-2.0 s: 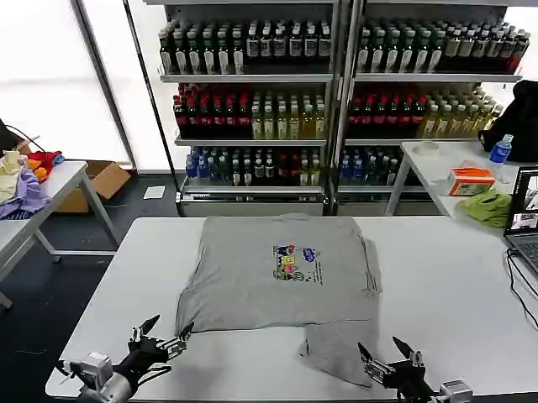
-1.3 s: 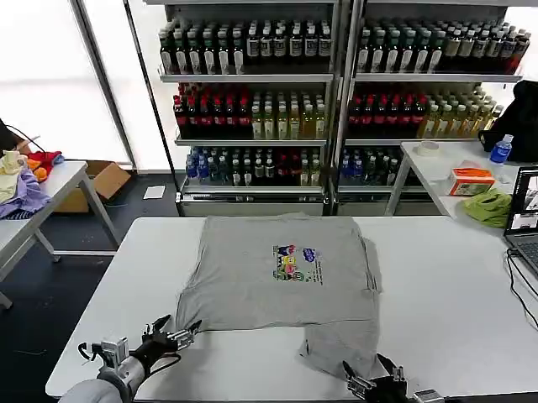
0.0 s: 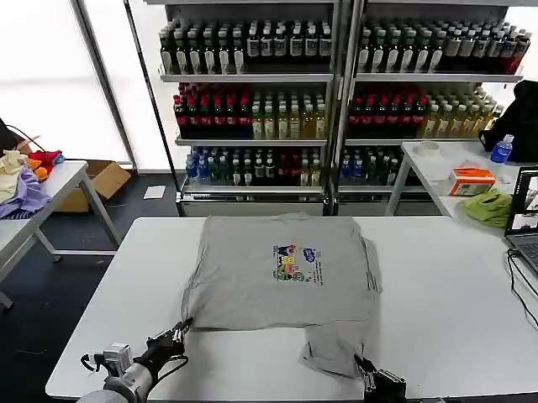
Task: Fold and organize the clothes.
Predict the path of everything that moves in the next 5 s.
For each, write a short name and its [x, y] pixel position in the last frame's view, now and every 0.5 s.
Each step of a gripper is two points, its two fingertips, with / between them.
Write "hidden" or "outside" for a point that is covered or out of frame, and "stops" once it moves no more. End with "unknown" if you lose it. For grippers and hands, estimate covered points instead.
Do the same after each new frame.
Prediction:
grey printed shirt: [288, 285] [282, 293] [275, 304] [277, 291] [277, 275] [277, 274] [277, 274] [277, 274] [277, 274] [279, 276] [279, 295]
robot's left gripper: [191, 317]/[192, 317] [179, 331]/[180, 331] [166, 354]/[167, 354] [168, 312]/[169, 312] [183, 281]/[184, 281] [179, 276]/[203, 277] [165, 282]/[190, 283] [172, 302]/[198, 302] [191, 306]/[191, 306] [190, 312]/[190, 312] [181, 348]/[182, 348]
robot's right gripper: [357, 352]/[357, 352] [360, 380]/[360, 380] [351, 379]/[351, 379] [356, 312]/[356, 312] [363, 273]/[363, 273] [334, 268]/[361, 261] [345, 277]/[374, 271] [363, 305]/[363, 305] [360, 317]/[360, 317] [361, 320]/[361, 320] [376, 346]/[376, 346]

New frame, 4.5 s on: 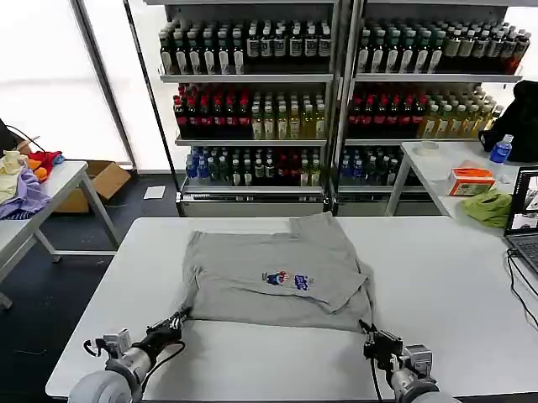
grey printed shirt: [279, 276] [279, 295] [277, 314] [277, 314] [277, 314] [277, 314] [277, 314] [277, 314] [275, 313] [273, 310] [273, 318]
robot's left gripper: [190, 312]/[190, 312] [181, 348]/[182, 348] [142, 351]/[173, 351] [134, 298]/[163, 302] [164, 265]/[187, 268] [175, 262]/[197, 265] [188, 269]/[190, 269] [193, 279]/[194, 279] [187, 271]/[187, 271] [178, 263]/[179, 263] [175, 273]/[176, 273]
robot's right gripper: [361, 320]/[361, 320] [376, 346]/[376, 346] [372, 338]/[402, 331] [370, 274]/[396, 266] [335, 248]/[357, 242] [316, 240]/[336, 234] [318, 239]/[318, 239] [317, 243]/[317, 243] [316, 237]/[316, 237] [328, 223]/[328, 223] [351, 255]/[351, 255]

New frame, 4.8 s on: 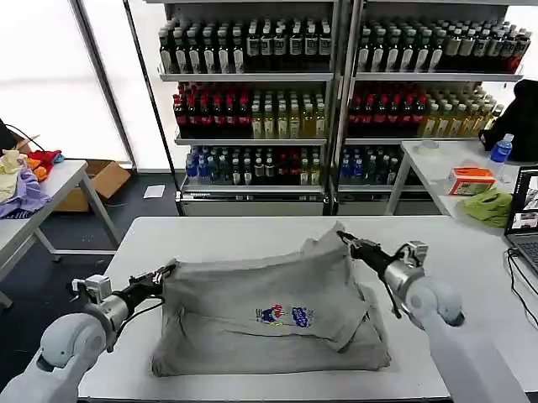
grey printed shirt: [273, 309] [273, 331] [275, 335] [275, 335] [275, 335] [276, 334] [276, 334] [234, 329] [198, 319] [215, 320] [229, 325]
robot's left gripper: [175, 266]/[176, 266] [175, 300]/[176, 300] [155, 318]/[183, 325] [140, 318]/[171, 322] [153, 324]/[184, 324] [178, 329]/[179, 329] [180, 331]/[180, 331] [140, 310]/[141, 310] [100, 273]/[101, 273] [171, 264]/[172, 264] [223, 291]/[248, 295]
robot's right gripper: [344, 237]/[344, 237] [351, 289]/[351, 289] [350, 301]/[376, 293] [393, 278]/[422, 272] [408, 282]/[439, 278] [414, 280]/[445, 278] [415, 278]/[446, 276] [416, 276]/[446, 274] [412, 277]/[442, 275] [408, 279]/[439, 276] [411, 282]/[442, 280]

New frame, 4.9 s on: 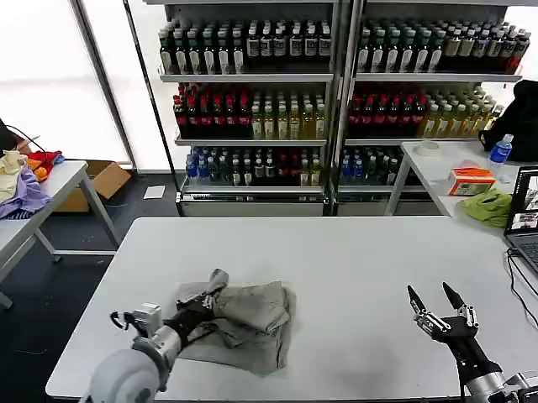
grey printed shirt: [229, 325] [229, 325] [229, 326] [229, 326] [229, 326] [235, 326] [238, 326] [177, 316] [103, 293] [131, 301] [183, 310]
robot's left gripper: [222, 286]/[230, 287] [247, 305]/[274, 309] [217, 284]/[245, 290] [165, 290]/[194, 293] [170, 307]/[198, 310] [197, 317]/[198, 317] [201, 315]/[201, 315] [145, 298]/[146, 298] [70, 257]/[70, 257] [157, 281]/[158, 280] [241, 295]/[264, 289]
robot's right gripper: [410, 282]/[440, 280] [410, 284]/[441, 282] [403, 287]/[433, 284] [401, 288]/[431, 285] [405, 289]/[435, 287] [403, 289]/[433, 287] [403, 287]/[433, 285] [403, 285]/[433, 282] [405, 286]/[434, 284] [408, 293]/[437, 292] [391, 297]/[420, 296]

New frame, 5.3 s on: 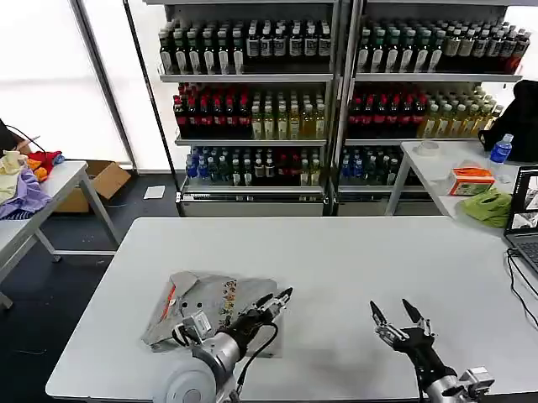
grey printed shirt: [215, 315] [215, 315] [215, 315] [244, 312] [273, 310] [291, 308] stops
robot's left gripper: [271, 296]/[294, 289] [217, 266]/[243, 263] [163, 252]/[193, 251] [146, 254]/[175, 249] [142, 255]/[169, 248] [138, 257]/[166, 251] [141, 261]/[169, 255] [146, 268]/[173, 261] [144, 270]/[172, 264] [144, 273]/[173, 270] [142, 269]/[173, 270]
robot's right gripper: [369, 298]/[397, 296] [298, 304]/[323, 300] [261, 318]/[261, 318] [268, 317]/[268, 317] [307, 312]/[332, 306] [338, 293]/[364, 287] [313, 271]/[340, 265] [307, 287]/[333, 283] [338, 268]/[366, 265] [417, 277]/[447, 278] [439, 285]/[471, 286]

